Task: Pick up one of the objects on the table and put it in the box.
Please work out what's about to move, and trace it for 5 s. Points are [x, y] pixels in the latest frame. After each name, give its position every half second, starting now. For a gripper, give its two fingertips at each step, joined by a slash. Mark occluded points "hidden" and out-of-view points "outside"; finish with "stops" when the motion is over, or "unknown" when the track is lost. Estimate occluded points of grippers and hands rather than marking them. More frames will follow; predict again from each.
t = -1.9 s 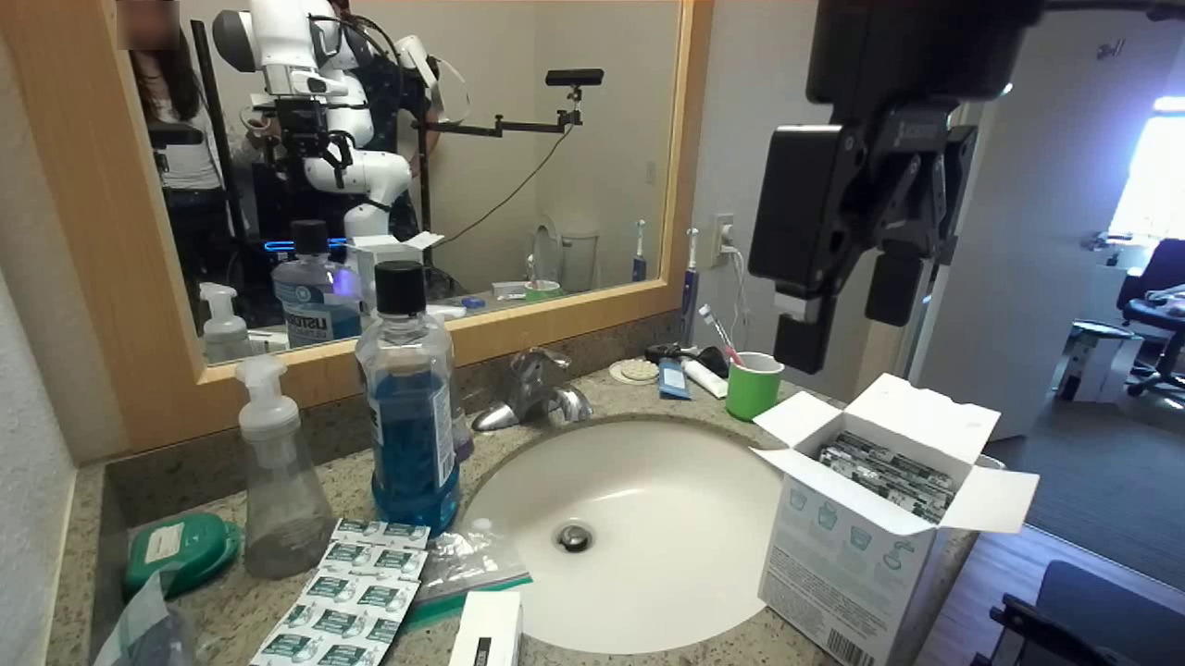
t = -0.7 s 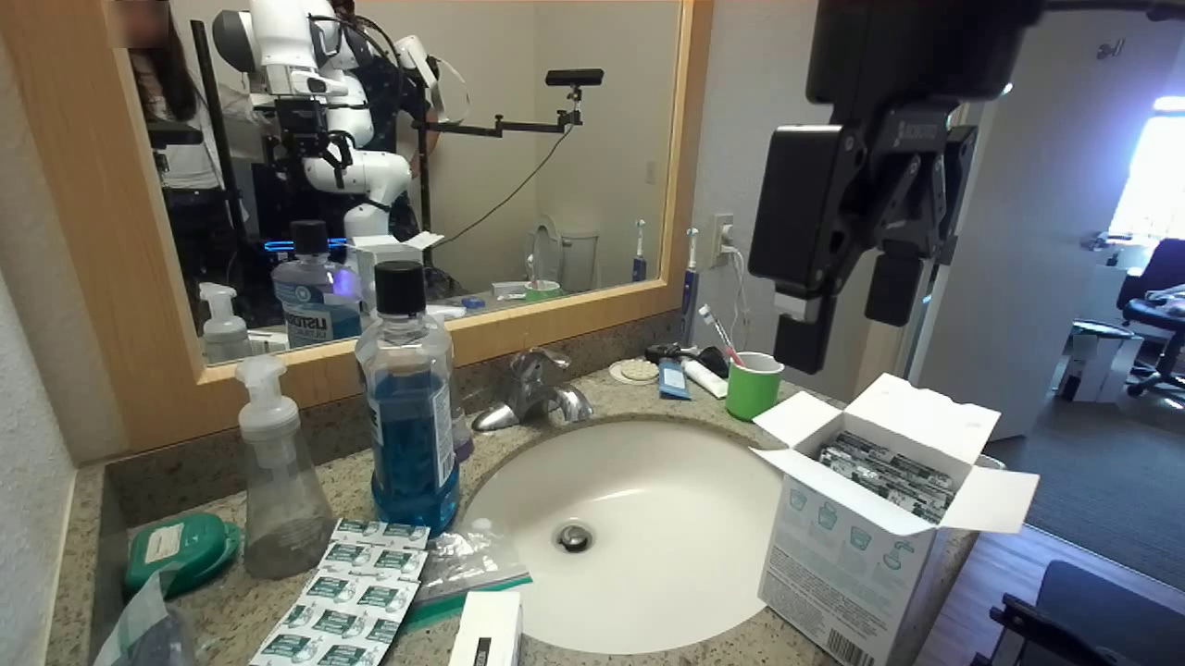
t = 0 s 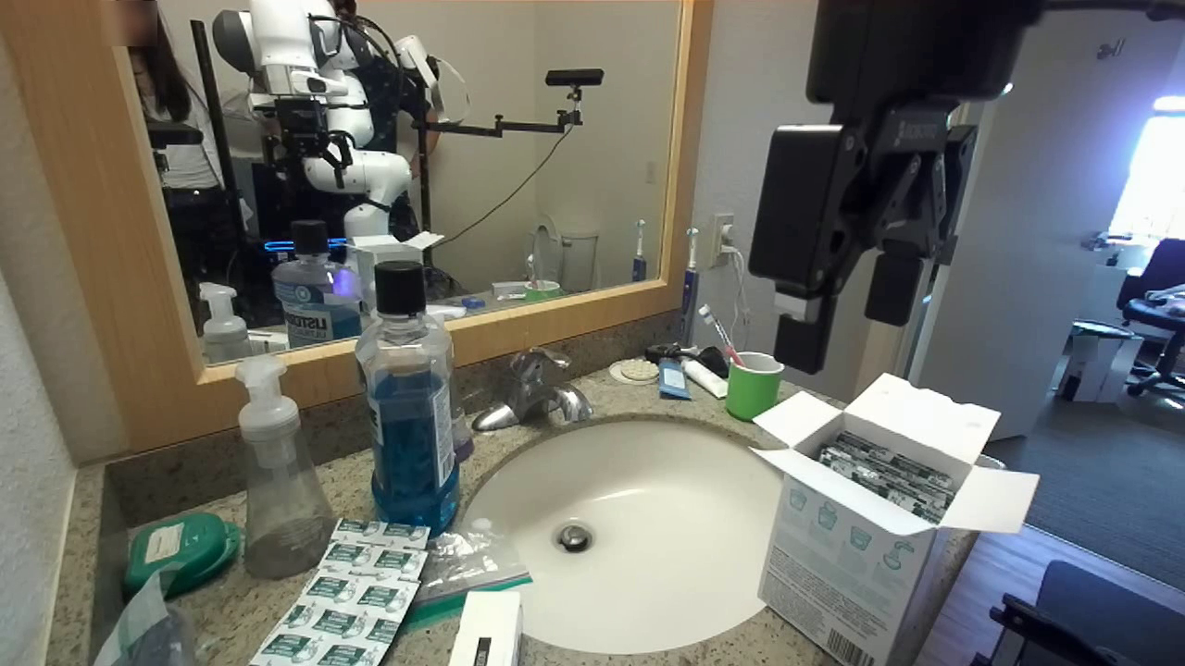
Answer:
blue mouthwash bottle: [409, 407] [409, 407] [409, 407] [409, 407] [409, 407] [409, 407] [409, 407] [409, 407] [409, 407] [401, 407] [382, 405]
gripper: [876, 322]/[798, 363] [839, 348]/[766, 393] [765, 415]/[698, 467] [683, 511]/[620, 591] [602, 518]/[536, 607] [512, 493]/[437, 568] [494, 507]/[427, 575] [466, 516]/[402, 580] [455, 531]/[396, 590] [427, 528]/[365, 582] [401, 522]/[339, 571]

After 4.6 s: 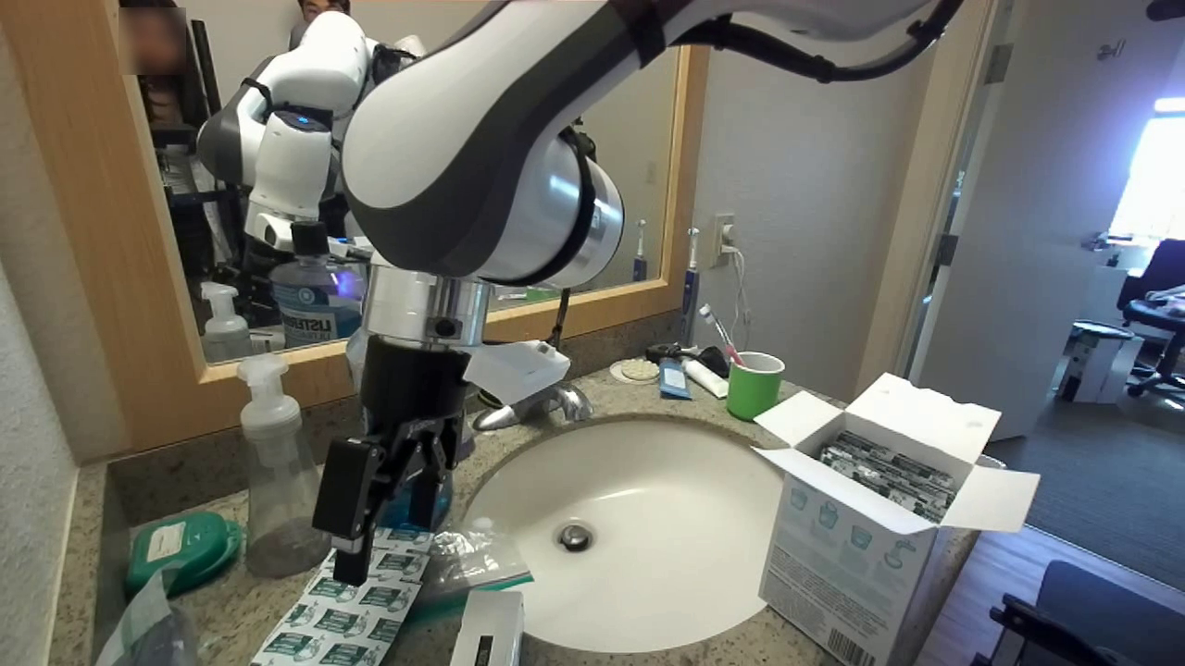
blue mouthwash bottle: [400, 407] [379, 405] [367, 403] [355, 401] [346, 401] [344, 401] [347, 401] [355, 400] stops
gripper: [419, 527]/[356, 581] [403, 519]/[341, 565] [429, 509]/[380, 548] [402, 517]/[380, 547] [393, 555]/[384, 572] [398, 545]/[385, 561] [411, 528]/[382, 554] [431, 555]/[396, 592] [434, 552]/[396, 590] [427, 563]/[396, 595] [414, 584]/[406, 592]

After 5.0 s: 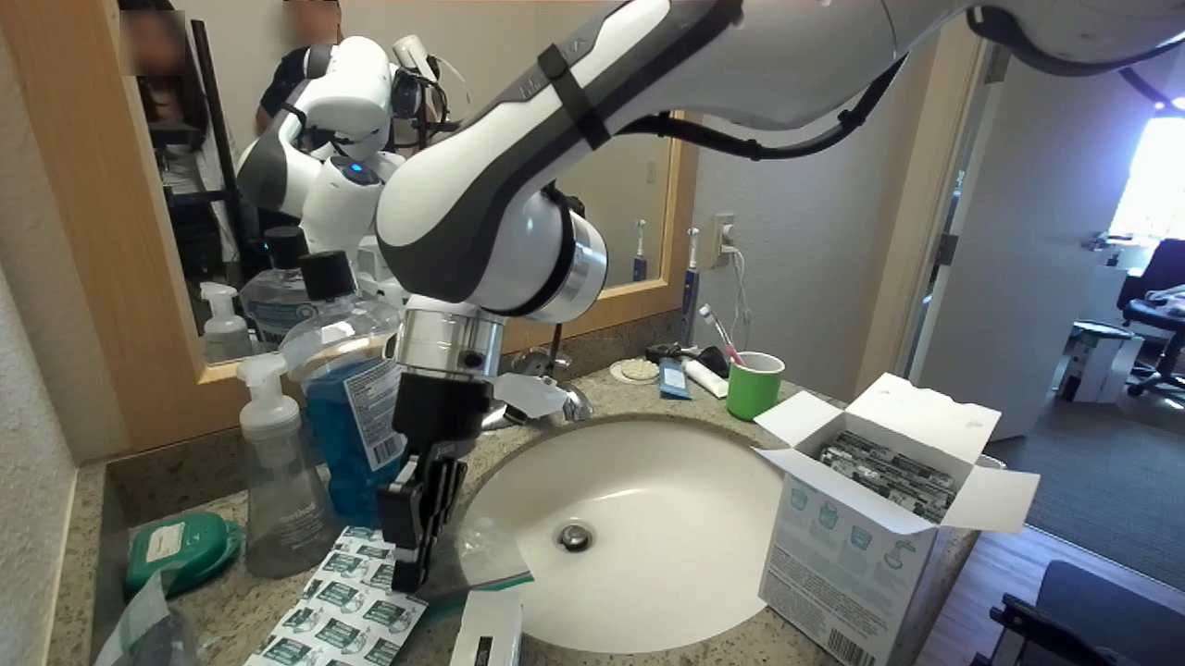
green and white foil tablet sheet: [346, 611] [342, 591] [339, 572] [350, 494] [396, 381] [512, 276] [621, 216] [728, 241] [826, 281] [904, 323] [955, 354]
blue mouthwash bottle: [357, 400] [367, 401] [377, 403] stops
green and white foil tablet sheet: hidden hidden [339, 635] [350, 646] [365, 660] stops
gripper: [414, 584]/[406, 592] [401, 581]/[399, 582] [393, 521]/[392, 522] [421, 449]/[420, 450] [439, 311]/[438, 312] [536, 185]/[535, 186] [684, 145]/[683, 146] [776, 182]/[775, 183] [917, 203]/[915, 204] [1030, 254]/[1029, 256] [1048, 286]/[1047, 288]

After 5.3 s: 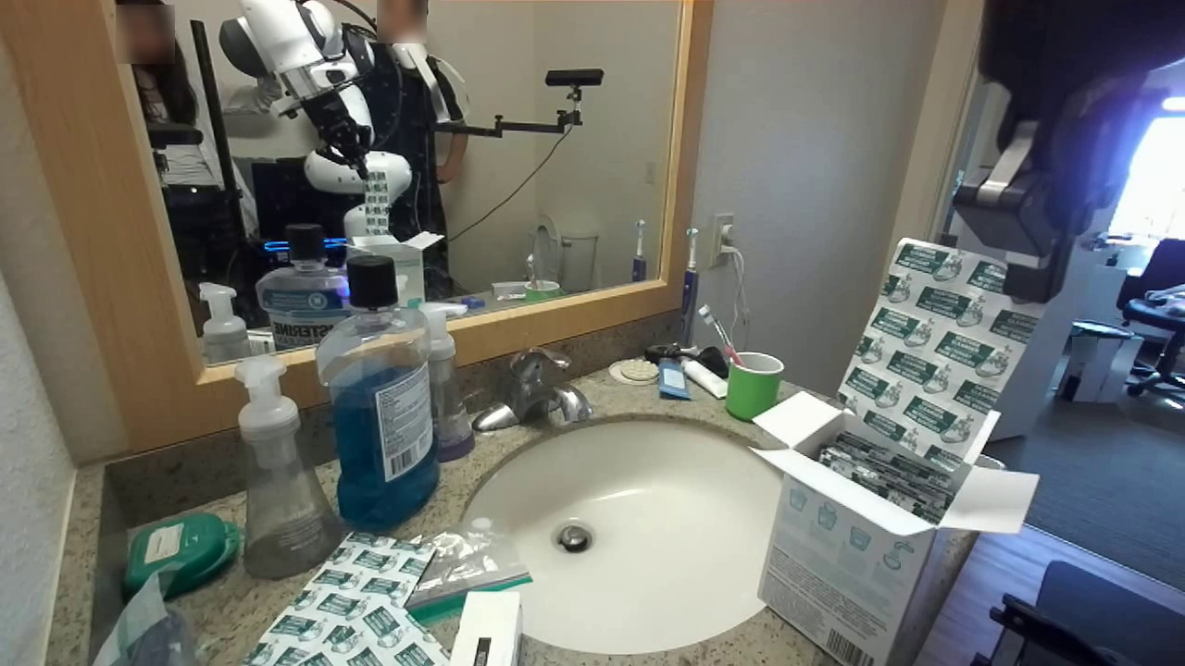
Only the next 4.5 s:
green and white foil tablet sheet: [939, 357] [908, 389] [881, 420] [861, 446] [840, 472] [842, 481] [848, 487] stops
gripper: [1026, 293]/[1025, 294] [992, 330]/[991, 331] [955, 361]/[954, 363] [923, 392]/[922, 394] [874, 425]/[873, 426] [889, 422]/[866, 453] [953, 349]/[897, 410] [1023, 256]/[964, 304] [1031, 238]/[971, 282] [1031, 238]/[971, 282]

